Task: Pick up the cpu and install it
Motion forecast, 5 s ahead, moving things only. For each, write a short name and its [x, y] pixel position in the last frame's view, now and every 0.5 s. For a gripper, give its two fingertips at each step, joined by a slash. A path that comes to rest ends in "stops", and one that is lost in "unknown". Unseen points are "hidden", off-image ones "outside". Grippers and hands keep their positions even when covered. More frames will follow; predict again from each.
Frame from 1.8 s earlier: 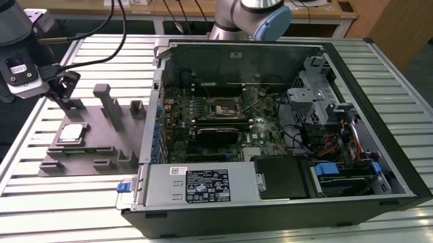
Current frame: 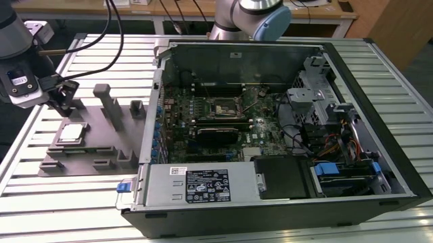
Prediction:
gripper: [69, 114]/[68, 114] [69, 115]/[69, 115] [69, 117]/[69, 117] [70, 119]/[70, 119] [70, 121]/[70, 121] [70, 123]/[70, 123] [70, 125]/[70, 125] [71, 127]/[71, 127] [72, 129]/[72, 129] stops

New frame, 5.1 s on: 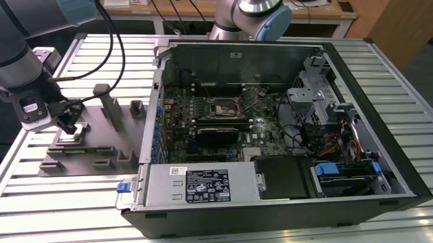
gripper: [74, 131]/[73, 131] [76, 131]/[71, 131] [80, 131]/[67, 131] [83, 131]/[63, 130] stops

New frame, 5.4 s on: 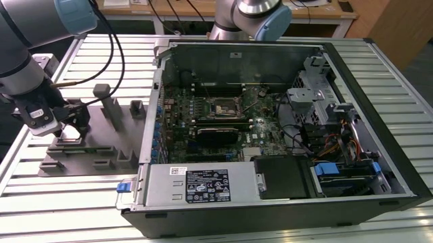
silver square CPU: [72, 132] [72, 132] [72, 132] [72, 132] [72, 132] [71, 132] [70, 130] [68, 129] [67, 127] [66, 126] [64, 124]
gripper: [85, 133]/[62, 134] [85, 133]/[62, 134] [84, 133]/[61, 134] [84, 133]/[61, 134] [82, 133]/[64, 134] [83, 133]/[64, 134] [82, 132]/[63, 133] [80, 130]/[62, 131] [79, 128]/[60, 129] [78, 126]/[58, 127] [76, 125]/[57, 125]

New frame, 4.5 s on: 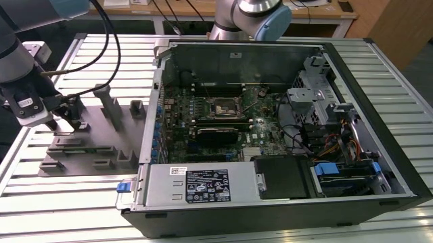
silver square CPU: [66, 126] [64, 124] [62, 122] [60, 119] [57, 117] [55, 114] [53, 111] [50, 108] [47, 104] [44, 100] [40, 95]
gripper: [78, 126]/[58, 127] [76, 125]/[57, 125] [75, 123]/[55, 123] [73, 120]/[53, 121] [71, 118]/[51, 118] [69, 115]/[48, 115] [67, 112]/[46, 113] [65, 109]/[44, 110] [63, 105]/[41, 106] [60, 101]/[37, 102] [57, 96]/[34, 96]

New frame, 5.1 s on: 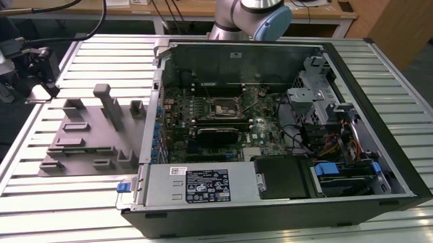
silver square CPU: [39, 94] [35, 88] [31, 83] [27, 77] [24, 72] [27, 72] [30, 72] [32, 71] [35, 71] [40, 71] [46, 70]
gripper: [56, 95]/[33, 95] [53, 89]/[29, 90] [49, 83]/[25, 84] [45, 78]/[21, 78] [43, 73]/[18, 74] [41, 71]/[16, 72] [42, 71]/[17, 71] [47, 71]/[22, 72] [52, 71]/[27, 72] [57, 71]/[32, 71] [62, 71]/[38, 71]

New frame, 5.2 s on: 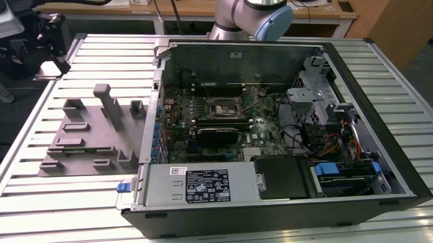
silver square CPU: [49, 70] [55, 70] [62, 69] [69, 69] [76, 69] [83, 69] [90, 69] [97, 69] [105, 69] [112, 69] [119, 69]
gripper: [65, 71]/[40, 71] [71, 71]/[46, 71] [77, 71]/[53, 71] [84, 71]/[59, 71] [90, 71]/[66, 71] [97, 71]/[73, 71] [105, 71]/[80, 71] [112, 71]/[87, 71] [119, 71]/[95, 71] [126, 70]/[101, 71] [132, 70]/[108, 71]

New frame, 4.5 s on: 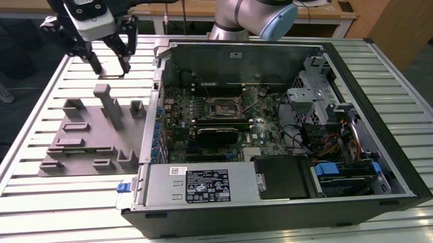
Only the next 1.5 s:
silver square CPU: [112, 69] [119, 69] [126, 69] [134, 69]
gripper: [126, 70]/[101, 71] [132, 70]/[108, 71] [140, 70]/[116, 71] [147, 70]/[123, 71]

